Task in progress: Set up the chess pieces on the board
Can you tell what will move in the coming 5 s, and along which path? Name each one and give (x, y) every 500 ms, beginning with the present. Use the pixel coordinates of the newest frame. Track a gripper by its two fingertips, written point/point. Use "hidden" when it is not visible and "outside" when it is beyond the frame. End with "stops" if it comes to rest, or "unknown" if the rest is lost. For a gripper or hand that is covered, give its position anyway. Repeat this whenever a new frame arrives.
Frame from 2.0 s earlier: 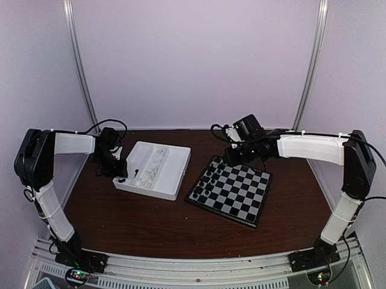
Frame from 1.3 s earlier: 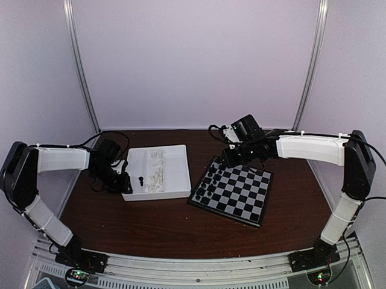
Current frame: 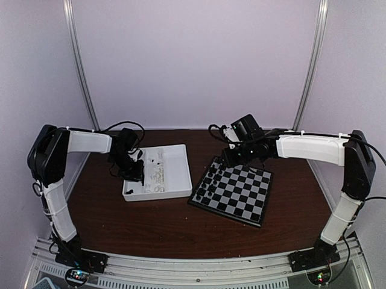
black chess piece: (143, 181) (142, 182) (139, 169) (155, 166) (160, 166) (161, 166) (162, 166) (171, 161) (181, 156) (214, 170) (239, 191)
left gripper: (141, 182)/(144, 178) (142, 181)/(144, 179) (139, 168)/(141, 165) (153, 164)/(155, 161) (159, 164)/(160, 161) (160, 164)/(161, 161) (160, 164)/(162, 161) (155, 159)/(157, 156) (150, 153)/(151, 150) (146, 154)/(147, 151) (143, 157)/(144, 154)
right gripper: (224, 167)/(221, 161) (224, 167)/(221, 161) (209, 168)/(206, 162) (175, 170)/(174, 167) (164, 169)/(163, 166) (160, 169)/(160, 166) (161, 169)/(160, 166) (172, 164)/(171, 161) (182, 159)/(182, 156) (216, 171)/(214, 169) (240, 191)/(237, 190)

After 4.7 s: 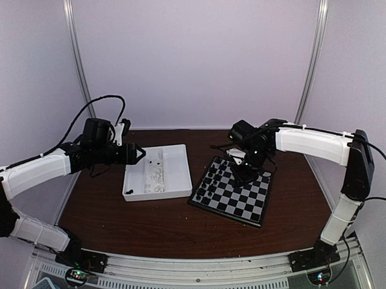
black chess piece: (236, 185) (241, 197) (241, 198) (240, 199) (241, 199) (241, 199) (236, 190) (223, 179) (209, 172) (206, 177) (206, 178)
right gripper: (237, 185)/(235, 184) (243, 196)/(240, 195) (242, 198)/(239, 197) (242, 199)/(239, 198) (242, 199)/(239, 197) (242, 199)/(239, 197) (237, 189)/(234, 188) (225, 178)/(222, 176) (211, 172)/(208, 170) (207, 176)/(204, 174) (207, 177)/(204, 175)

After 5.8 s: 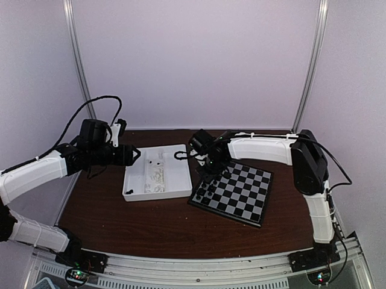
white plastic tray: (157, 172) (157, 172) (157, 172) (157, 172) (157, 172) (157, 172) (154, 173) (151, 177) (144, 182) (139, 184) (138, 187)
black chess piece: (130, 192) (130, 192) (130, 192) (130, 192) (130, 192) (128, 191) (124, 187) (118, 188) (111, 190) (107, 193) (109, 202)
left gripper: (139, 155)/(141, 152) (136, 161)/(138, 158) (135, 174)/(138, 172) (133, 180)/(138, 178) (125, 177)/(129, 176) (125, 179)/(128, 179) (122, 179)/(124, 179) (117, 182)/(120, 182) (111, 184)/(113, 184) (106, 187)/(109, 187) (106, 196)/(109, 196)
right gripper: (208, 179)/(204, 178) (208, 177)/(204, 175) (212, 169)/(207, 166) (214, 166)/(209, 162) (213, 167)/(209, 163) (215, 168)/(210, 164) (214, 168)/(209, 164) (213, 167)/(208, 164) stops

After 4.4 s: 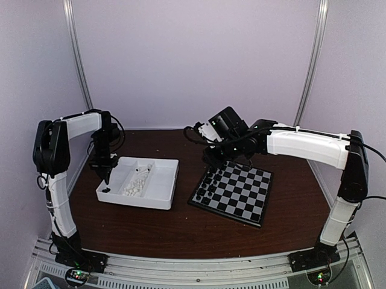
black chess piece: (106, 190) (109, 202) (110, 204) (110, 204) (111, 204) (112, 204) hidden hidden (166, 182) stops
left gripper: (106, 184)/(109, 184) (106, 196)/(109, 196) (107, 196)/(111, 195) (108, 202)/(113, 199) (109, 205)/(114, 203) (111, 206)/(115, 205) (115, 192)/(119, 190) (145, 182)/(148, 179) (164, 185)/(167, 182) (168, 189)/(170, 186) (168, 189)/(170, 186)
right gripper: (210, 167)/(206, 163) (210, 167)/(206, 163) (210, 166)/(205, 162) (210, 166)/(205, 162) (210, 166)/(205, 162) (210, 166)/(205, 162) (194, 168)/(190, 164) (174, 177)/(171, 174) (167, 180)/(166, 176) (168, 182)/(166, 179) (169, 183)/(166, 180)

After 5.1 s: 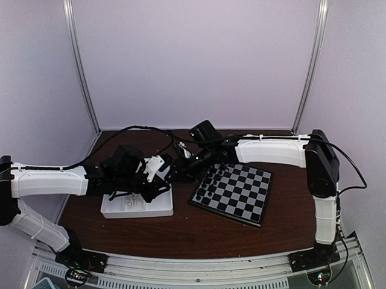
black chess piece: (168, 184) (175, 179) (182, 174) (204, 163) (217, 159) stops
right gripper: (169, 183)/(166, 181) (176, 178)/(174, 176) (183, 173)/(181, 171) (206, 163)/(203, 161) (219, 159)/(215, 158) (218, 161)/(214, 159) (217, 162)/(213, 160) (217, 163)/(213, 161) (217, 163)/(213, 162) (217, 164)/(212, 162) (218, 160)/(214, 158)

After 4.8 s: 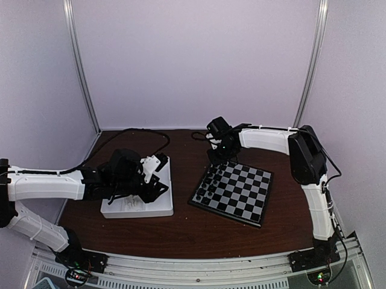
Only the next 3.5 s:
left gripper: (167, 190)/(169, 187) (154, 184)/(157, 180) (143, 175)/(146, 171) (121, 165)/(123, 159) (109, 170)/(112, 164) (107, 174)/(110, 169) (110, 175)/(111, 169) (111, 175)/(113, 169)
right gripper: (217, 164)/(212, 163) (223, 152)/(218, 149) (239, 154)/(235, 147) (261, 149)/(258, 142) (282, 156)/(279, 149) (286, 164)/(283, 157) (285, 175)/(282, 169) (285, 173)/(282, 167)

